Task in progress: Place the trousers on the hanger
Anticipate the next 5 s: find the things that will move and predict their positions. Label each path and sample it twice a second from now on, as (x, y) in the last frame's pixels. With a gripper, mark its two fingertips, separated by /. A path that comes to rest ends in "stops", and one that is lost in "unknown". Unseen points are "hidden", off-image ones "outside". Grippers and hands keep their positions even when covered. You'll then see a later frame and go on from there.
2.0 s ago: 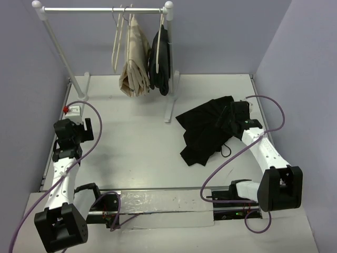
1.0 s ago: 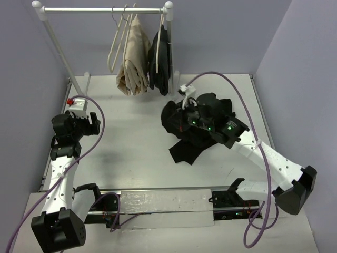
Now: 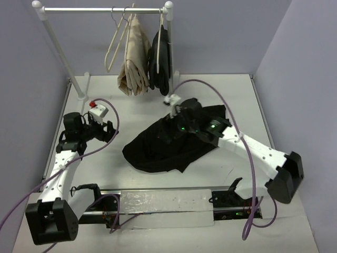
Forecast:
black trousers: (175, 140) (175, 139) (177, 138) (176, 136) (172, 135) (165, 128) (165, 115) (156, 108) (152, 114) (150, 121) (142, 138)
robot's left gripper: (108, 125)/(119, 131) (130, 134)/(138, 145) (134, 134)/(139, 143) (132, 128)/(132, 128) (129, 125)/(129, 125) (101, 121)/(101, 121) (78, 114)/(78, 114) (54, 94)/(54, 94) (56, 103)/(56, 103) (68, 105)/(68, 105) (62, 130)/(62, 130)
robot's right gripper: (159, 135)/(170, 125) (205, 127)/(218, 133) (209, 132)/(221, 140) (216, 134)/(227, 142) (211, 140)/(213, 142) (217, 119)/(217, 119) (225, 98)/(225, 98) (235, 85)/(235, 85) (231, 95)/(231, 95) (218, 98)/(218, 98) (180, 143)/(194, 140)

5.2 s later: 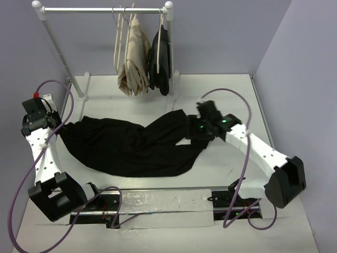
black trousers: (138, 145) (138, 145) (138, 145) (138, 144) (145, 139) (147, 138) (148, 138) (148, 138) (148, 136) (146, 124) (142, 120)
robot's left gripper: (61, 130)/(61, 130) (61, 129)/(61, 129) (62, 128)/(62, 128) (62, 128)/(62, 128) (62, 127)/(62, 127) (63, 123)/(63, 123) (65, 124)/(65, 124) (66, 124)/(66, 124) (67, 124)/(67, 124) (51, 100)/(51, 100) (38, 108)/(38, 108)
robot's right gripper: (187, 137)/(201, 137) (218, 135)/(222, 137) (206, 130)/(215, 136) (211, 127)/(211, 127) (234, 119)/(234, 119) (207, 97)/(217, 101) (231, 119)/(241, 126) (238, 128)/(246, 136) (239, 131)/(239, 131) (250, 99)/(250, 99) (261, 105)/(261, 105)

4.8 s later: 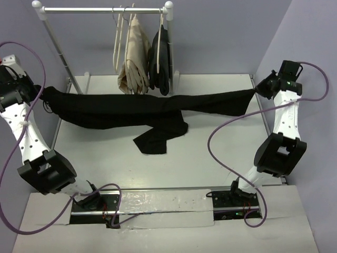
black trousers: (144, 113) (140, 128) (135, 144) (135, 145) (135, 147) (135, 147) (135, 147) (137, 145) (146, 137) (150, 142) (150, 144)
robot's left gripper: (38, 92)/(38, 92) (50, 130)/(50, 130) (52, 157)/(52, 157) (48, 169)/(61, 165) (46, 150)/(57, 145) (48, 140)/(59, 135) (56, 138)/(60, 135) (61, 135)/(61, 135) (60, 125)/(60, 125) (62, 124)/(62, 124) (64, 124)/(64, 124)
robot's right gripper: (255, 90)/(255, 90) (258, 128)/(258, 128) (258, 145)/(258, 145) (260, 142)/(266, 154) (222, 115)/(231, 122) (186, 108)/(194, 113) (173, 116)/(181, 120) (175, 120)/(176, 120) (195, 91)/(195, 91) (190, 126)/(190, 126) (186, 132)/(198, 131)

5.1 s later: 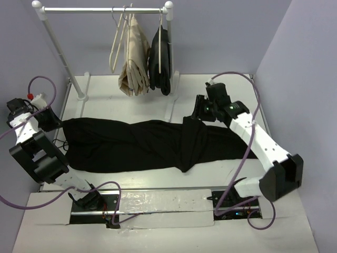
black trousers: (150, 144) (150, 144) (150, 144) (150, 144) (154, 142) (153, 131) (155, 140) (162, 145) (160, 148) (157, 150) (157, 150)
robot's left gripper: (65, 124)/(65, 124) (66, 125)/(66, 125) (66, 125)/(66, 125) (66, 125)/(66, 125) (65, 123)/(65, 123) (60, 114)/(60, 114) (65, 129)/(65, 129) (66, 140)/(66, 140) (58, 143)/(58, 143) (63, 164)/(69, 162) (51, 153)/(66, 146)
robot's right gripper: (192, 117)/(200, 118) (197, 121)/(202, 123) (195, 124)/(200, 126) (198, 122)/(198, 122) (220, 84)/(220, 84) (258, 63)/(258, 63) (266, 120)/(266, 120) (270, 134)/(270, 134) (273, 136)/(273, 136) (271, 142)/(274, 155) (272, 134)/(277, 147)

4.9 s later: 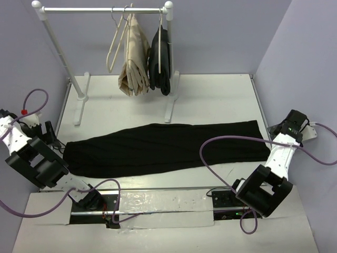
black trousers: (157, 150) (157, 150) (154, 150) (145, 149) (119, 142) (129, 142) (137, 144) (143, 145) stops
robot's left gripper: (46, 152)/(60, 146) (65, 166)/(79, 159) (65, 166)/(71, 164) (58, 150)/(58, 150) (45, 111)/(45, 111) (84, 111)/(84, 111) (110, 123)/(110, 123) (140, 137)/(144, 140) (135, 130)/(143, 139) (106, 127)/(118, 133) (118, 123)/(127, 130)
robot's right gripper: (273, 135)/(278, 149) (262, 134)/(269, 147) (253, 134)/(260, 145) (242, 129)/(250, 139) (213, 126)/(223, 133) (193, 128)/(204, 133) (176, 126)/(186, 129) (176, 124)/(186, 126) (178, 125)/(188, 128) (141, 140)/(155, 143) (140, 145)/(152, 149)

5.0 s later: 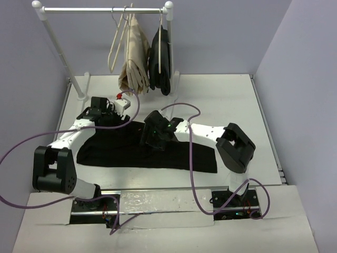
black trousers: (143, 145) (143, 145) (145, 143) (162, 143) (172, 147) (174, 148) (174, 148) (173, 148) (172, 147) (170, 147) (167, 145)
robot's left gripper: (118, 124)/(128, 130) (125, 130)/(125, 130) (127, 121)/(127, 121) (140, 110)/(140, 110) (174, 139)/(174, 139) (178, 155)/(181, 162) (174, 142)/(178, 153) (143, 132)/(150, 140) (132, 131)/(140, 138) (124, 129)/(132, 134) (100, 130)/(111, 131)
robot's right gripper: (140, 146)/(152, 150) (147, 148)/(147, 148) (153, 136)/(153, 136) (168, 128)/(168, 128) (184, 150)/(184, 150) (188, 151)/(197, 155) (190, 145)/(202, 150) (179, 140)/(193, 145) (180, 145)/(195, 150) (178, 146)/(178, 146) (141, 121)/(141, 121)

